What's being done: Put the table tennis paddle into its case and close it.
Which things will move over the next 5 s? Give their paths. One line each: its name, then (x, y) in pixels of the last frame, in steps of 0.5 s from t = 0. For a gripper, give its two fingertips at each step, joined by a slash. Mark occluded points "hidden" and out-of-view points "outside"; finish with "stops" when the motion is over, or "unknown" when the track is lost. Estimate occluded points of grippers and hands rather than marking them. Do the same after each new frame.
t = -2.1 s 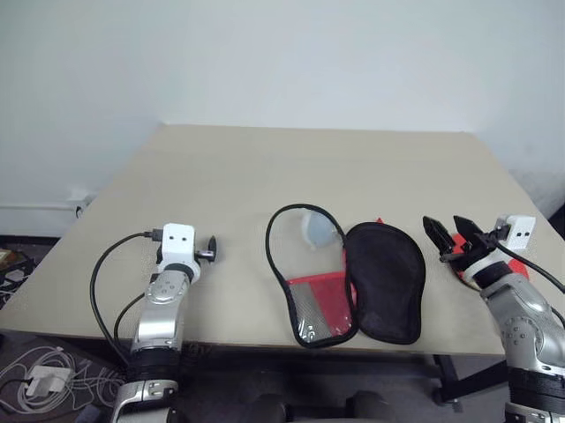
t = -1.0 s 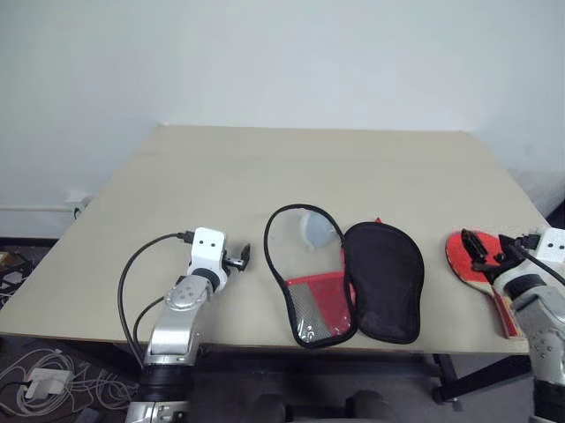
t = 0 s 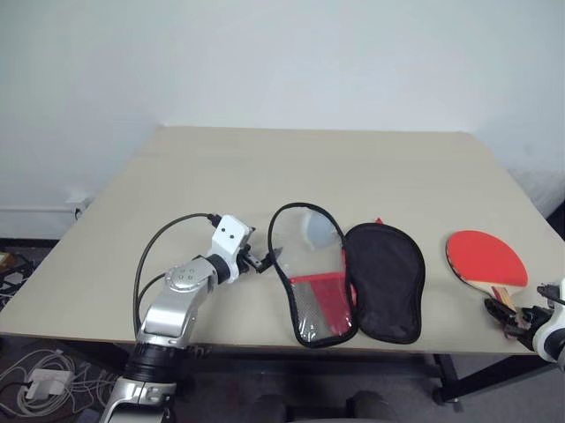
red table tennis paddle: (489, 271) (486, 271) (442, 267) (397, 263) (388, 262) stops
red and black paddle case: (346, 277) (344, 277) (346, 276) (348, 276) (350, 274) (350, 273) (350, 273) (356, 272) (387, 272) stops
left gripper: (282, 247)/(254, 228) (281, 245)/(252, 227) (286, 244)/(259, 225) (293, 242)/(266, 224) (296, 241)/(269, 222) (298, 238)/(272, 219) (299, 238)/(274, 219) (322, 263)/(299, 238) (371, 262)/(349, 239) (363, 281)/(343, 269) (387, 286)/(364, 284)
right gripper: (485, 300)/(496, 305) (487, 297)/(492, 304) (449, 292)/(454, 300) (409, 288)/(414, 296) (395, 283)/(400, 292) (395, 286)/(400, 293) (380, 283)/(397, 308) (479, 182)/(516, 189) (500, 172)/(532, 195) (481, 196)/(513, 216) (476, 205)/(509, 225)

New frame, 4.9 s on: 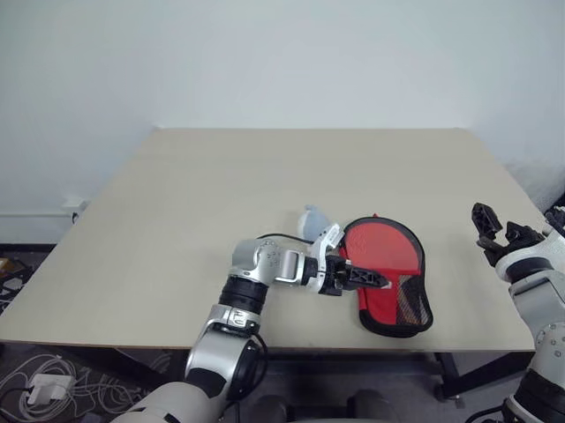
red and black paddle case: (387, 276) (387, 276) (388, 276) (390, 278) (390, 280) (391, 282) stops
left gripper: (389, 283)/(367, 279) (376, 296)/(352, 301) (396, 302)/(369, 307) (402, 319)/(376, 319) (408, 344)/(383, 340) (413, 369)/(391, 361) (409, 354)/(386, 350) (402, 330)/(376, 333) (395, 306)/(367, 315) (392, 310)/(380, 314) (390, 318)/(382, 321)
right gripper: (476, 203)/(508, 222) (478, 214)/(510, 234) (475, 213)/(508, 232) (469, 213)/(502, 233) (471, 215)/(504, 235) (472, 217)/(507, 237) (467, 218)/(502, 237) (460, 219)/(495, 236) (454, 220)/(489, 236) (456, 223)/(491, 240) (456, 222)/(492, 240)

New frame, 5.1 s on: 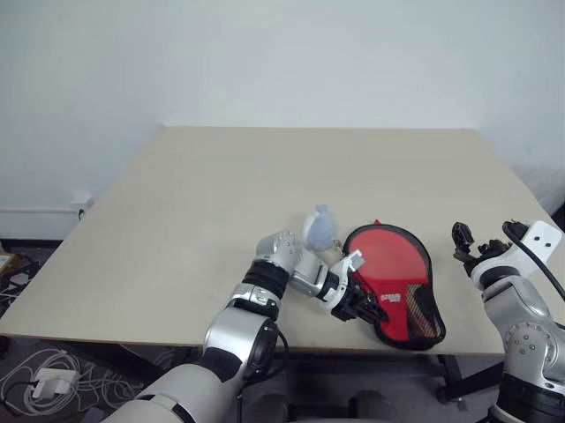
red table tennis paddle: (394, 273) (408, 293) (421, 311) (418, 313) (418, 313) (418, 313) (419, 314) (419, 315) stops
red and black paddle case: (395, 285) (411, 305) (425, 326) (422, 328) (422, 328) (422, 328) (422, 329) stops
blue and white plush zipper charm: (320, 228) (332, 241) (343, 254) (341, 253) (341, 253) (341, 253) (341, 254) (345, 255) (352, 250) (362, 239) (371, 227)
left gripper: (389, 320)/(382, 323) (408, 345)/(400, 346) (422, 365)/(414, 365) (411, 351)/(398, 355) (383, 306)/(373, 302) (382, 281)/(370, 259) (344, 233)/(332, 215) (344, 265)/(334, 244) (346, 264)/(338, 247) (354, 247)/(347, 235) (363, 229)/(357, 223)
right gripper: (456, 222)/(492, 240) (453, 224)/(489, 241) (451, 225)/(487, 242) (448, 223)/(485, 239) (436, 216)/(469, 228) (402, 248)/(433, 247) (376, 279)/(406, 270) (379, 276)/(409, 267) (382, 276)/(412, 267) stops

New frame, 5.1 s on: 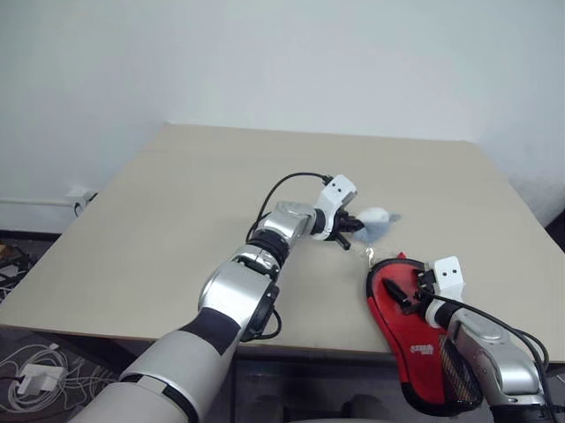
blue and white plush zipper charm: (373, 225) (385, 220) (373, 228) (362, 230) (356, 231) (356, 232) (356, 232) (360, 228) (389, 219) (448, 235) (491, 269)
left gripper: (365, 226)/(359, 221) (376, 220)/(371, 215) (393, 225)/(377, 209) (394, 253)/(379, 227) (399, 284)/(386, 251) (413, 310)/(401, 271) (418, 320)/(406, 281) stops
right gripper: (383, 278)/(414, 270) (385, 283)/(418, 276) (387, 285)/(421, 280) (401, 264)/(433, 263) (411, 236)/(443, 238) (391, 218)/(420, 218) (357, 223)/(377, 219) (356, 228)/(366, 225) (389, 219)/(395, 215) (443, 231)/(449, 228) (489, 267)/(495, 265)

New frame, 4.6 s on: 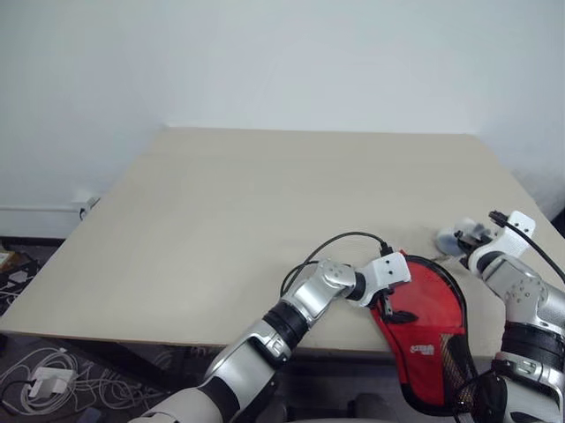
red table tennis paddle: (420, 315) (426, 320) (428, 322) stops
red and black paddle case: (425, 331) (429, 335) stops
blue and white plush zipper charm: (460, 239) (498, 276) (514, 315) (519, 350) (520, 361) (518, 357) (516, 352) (519, 376) (524, 406) hidden hidden
right gripper: (454, 234)/(460, 231) (497, 276)/(504, 273) (514, 316)/(522, 315) (519, 352)/(528, 352) (518, 360)/(527, 360) (510, 352)/(519, 352) (501, 343)/(510, 343) (508, 371)/(517, 371) (516, 406)/(526, 405) (528, 382)/(543, 381) (538, 343)/(561, 342)

